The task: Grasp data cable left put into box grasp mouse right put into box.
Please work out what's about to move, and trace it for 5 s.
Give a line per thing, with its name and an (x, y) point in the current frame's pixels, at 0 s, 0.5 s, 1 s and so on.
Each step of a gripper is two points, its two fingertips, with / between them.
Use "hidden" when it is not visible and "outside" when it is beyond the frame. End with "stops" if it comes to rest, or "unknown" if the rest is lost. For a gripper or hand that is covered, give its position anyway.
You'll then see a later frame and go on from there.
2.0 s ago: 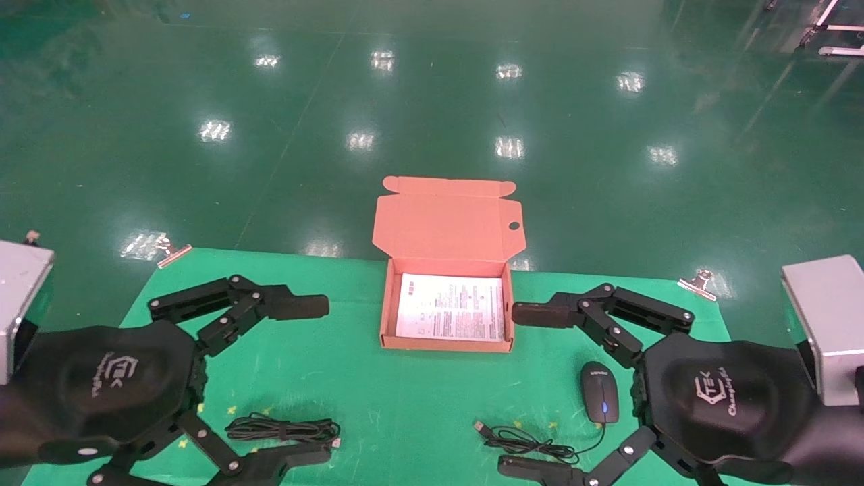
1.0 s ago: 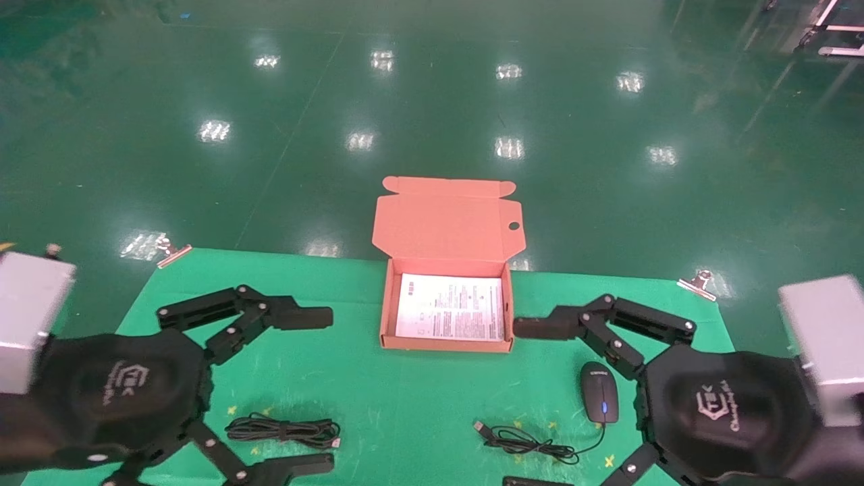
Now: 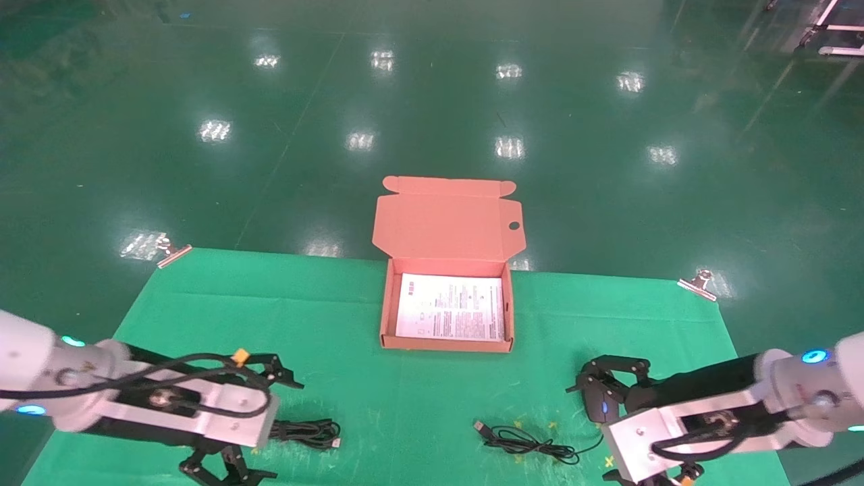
coiled black data cable: (283, 431) (283, 431) (283, 431) (283, 431) (283, 431) (283, 431) (286, 432) (289, 432) (291, 415) (301, 328) (311, 241)
black wired mouse: (599, 392) (599, 392) (599, 392) (599, 392) (599, 392) (599, 392) (599, 392) (599, 392) (594, 377) (568, 307) (541, 236)
robot's left gripper: (269, 473)/(293, 404) (254, 460)/(277, 400) (253, 481)/(268, 422) (262, 474)/(269, 418) (263, 469)/(267, 415) (266, 463)/(270, 423) (269, 454)/(271, 432) (270, 447)/(271, 439) (270, 442)/(270, 437) (262, 367)/(262, 363) (286, 258)/(285, 255)
robot's right gripper: (603, 471)/(574, 403) (603, 466)/(576, 406) (582, 482)/(564, 423) (563, 475)/(549, 419) (561, 472)/(546, 418) (557, 465)/(546, 425) (552, 455)/(547, 434) (550, 448)/(548, 441) (552, 438)/(552, 436) (583, 356)/(583, 353) (562, 200)/(563, 197)

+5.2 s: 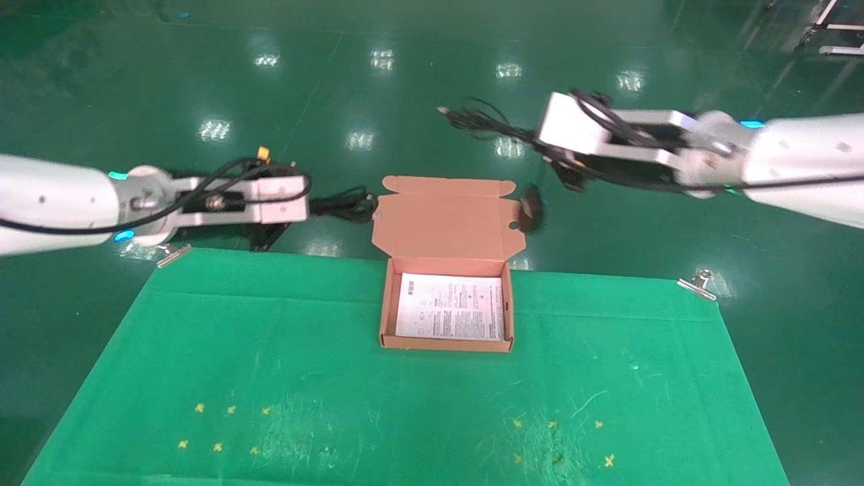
coiled black data cable: (315, 207) (324, 146) (312, 181) (271, 221) (246, 244) (247, 244) (252, 245) (283, 250) (353, 259) (422, 267) (441, 272)
black wired mouse: (531, 208) (473, 193) (462, 209) (446, 250) (437, 290) (422, 306) (427, 314) (435, 320) stops
robot's left gripper: (296, 217)/(296, 213) (304, 161)/(303, 157) (299, 180)/(298, 176) (267, 227)/(266, 224) (224, 255)/(224, 251) (222, 256)/(222, 252) (223, 256)/(223, 252) (264, 262)/(264, 259) (351, 267)/(351, 264) (408, 271)/(408, 268) (426, 274)/(427, 270)
robot's right gripper: (524, 152)/(525, 149) (468, 103)/(469, 100) (458, 126)/(459, 123) (438, 177)/(438, 175) (419, 224)/(419, 221) (421, 257)/(422, 255) (444, 281)/(445, 279) (465, 276)/(468, 268) (546, 248)/(555, 225) (594, 259)/(611, 216) (602, 270)/(623, 217)

